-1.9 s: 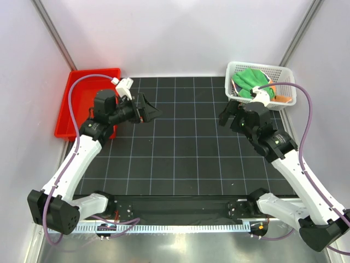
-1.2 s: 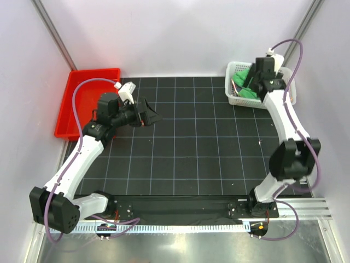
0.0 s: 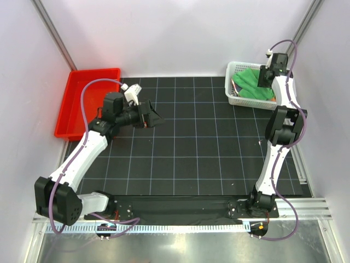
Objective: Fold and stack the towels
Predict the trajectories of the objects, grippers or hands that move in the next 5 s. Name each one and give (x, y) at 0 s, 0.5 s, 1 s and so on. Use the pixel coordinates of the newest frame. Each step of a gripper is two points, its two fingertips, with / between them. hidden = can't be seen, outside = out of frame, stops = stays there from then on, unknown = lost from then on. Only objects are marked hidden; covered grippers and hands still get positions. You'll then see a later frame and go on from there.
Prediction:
green towel: (253, 84) (253, 84) (222, 100) (190, 129) (184, 160) (186, 151) (188, 142) (185, 154) (184, 159) stops
robot's left gripper: (152, 121)/(165, 120) (152, 121)/(165, 120) (147, 113)/(161, 111) (135, 120)/(150, 114) (143, 140)/(155, 136) (152, 151)/(159, 146) (156, 113)/(156, 113) (154, 161)/(158, 160) (148, 152)/(158, 148) (151, 153)/(160, 149) (151, 153)/(160, 149)
robot's right gripper: (259, 85)/(266, 86) (262, 88)/(262, 88) (244, 61)/(244, 61) (205, 130)/(205, 130) (201, 142)/(210, 143) (182, 147)/(188, 145) (205, 115)/(205, 115) (212, 161)/(220, 162) (195, 140)/(203, 139) (206, 140)/(212, 141) (206, 141)/(208, 141)

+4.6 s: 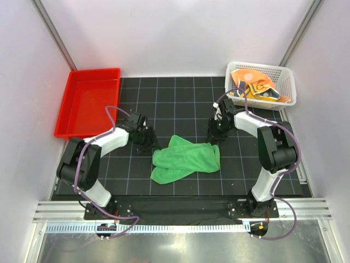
green towel: (184, 159) (184, 159) (184, 159) (184, 159) (185, 158) (188, 139) (186, 123) (192, 137) (189, 141) (174, 130) (172, 123)
robot's left gripper: (151, 153)/(160, 148) (151, 153)/(160, 149) (154, 149)/(162, 144) (153, 153)/(161, 148) (159, 151)/(160, 150) (164, 113)/(164, 113) (151, 89)/(151, 89) (140, 107)/(140, 107) (152, 76)/(152, 76) (150, 76)/(150, 76) (146, 78)/(146, 78)
robot's right gripper: (207, 142)/(212, 142) (207, 141)/(207, 141) (210, 136)/(210, 136) (212, 140)/(212, 140) (212, 139)/(212, 139) (218, 109)/(218, 109) (242, 87)/(242, 87) (258, 113)/(258, 113) (231, 69)/(231, 69) (202, 77)/(202, 77) (200, 81)/(200, 81)

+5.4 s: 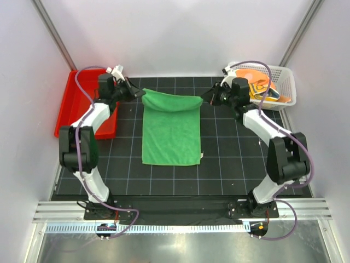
green towel: (172, 129) (171, 135) (171, 139) (172, 140) (172, 140) (171, 143) stops
robot's left gripper: (145, 92)/(145, 92) (145, 113)/(145, 113) (144, 118)/(144, 118) (147, 136)/(147, 136) (142, 138)/(142, 138) (139, 150)/(141, 149) (134, 134)/(143, 129) (146, 152)/(151, 150) (142, 160)/(147, 157) (137, 117)/(146, 114) (143, 112)/(150, 112)
robot's right gripper: (202, 96)/(202, 96) (198, 123)/(198, 123) (203, 121)/(203, 121) (205, 135)/(205, 135) (205, 143)/(205, 143) (202, 158)/(203, 158) (200, 143)/(205, 143) (197, 157)/(201, 157) (200, 164)/(203, 164) (195, 124)/(202, 123) (198, 117)/(204, 115)

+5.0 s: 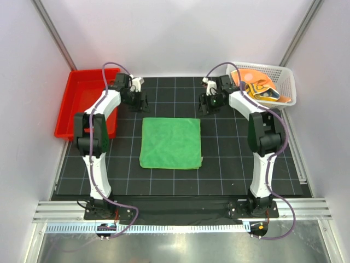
green towel: (171, 144) (171, 144) (171, 144) (171, 144) (171, 144) (173, 131) (176, 115) (176, 94) (179, 131) (178, 142) (175, 132)
robot's left gripper: (142, 112)/(150, 112) (144, 114)/(151, 115) (145, 117)/(149, 117) (144, 117)/(148, 118) (144, 117)/(148, 117) (146, 118)/(146, 118) (146, 108)/(146, 108) (146, 89)/(146, 89) (147, 104)/(147, 104) (155, 115)/(155, 115) (151, 99)/(151, 99)
robot's right gripper: (198, 116)/(205, 115) (197, 121)/(201, 120) (197, 122)/(199, 121) (196, 121)/(200, 119) (196, 119)/(199, 118) (197, 120)/(198, 119) (201, 108)/(201, 108) (215, 87)/(215, 87) (221, 107)/(221, 107) (204, 119)/(204, 119) (203, 104)/(203, 104)

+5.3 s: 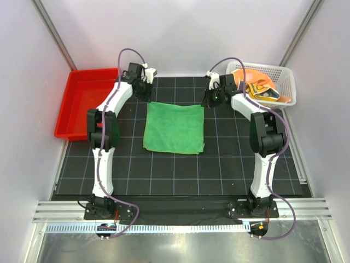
green towel: (174, 129) (174, 131) (174, 135) (175, 139) (175, 140) stops
robot's left gripper: (151, 101)/(151, 101) (147, 108)/(147, 108) (145, 120)/(145, 120) (145, 128)/(145, 128) (145, 136)/(145, 136) (141, 141)/(146, 142) (141, 143)/(150, 142) (143, 155)/(149, 153) (141, 140)/(150, 136) (144, 141)/(150, 138) (145, 141)/(149, 140)
robot's right gripper: (202, 105)/(202, 105) (205, 111)/(205, 111) (204, 125)/(204, 125) (206, 132)/(206, 132) (205, 141)/(205, 141) (204, 145)/(208, 144) (203, 150)/(211, 151) (204, 145)/(209, 146) (205, 147)/(212, 151) (204, 150)/(208, 153) (204, 150)/(207, 152)

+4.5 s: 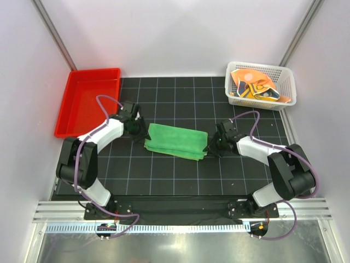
robot's right gripper: (204, 150)/(208, 153) (204, 150)/(207, 152) (204, 149)/(207, 151) (205, 150)/(205, 150) (205, 150)/(205, 150) (204, 149)/(204, 149) (204, 149)/(204, 149) (204, 149)/(204, 149) (204, 149)/(204, 149) (204, 147)/(204, 148) (203, 146)/(203, 146)

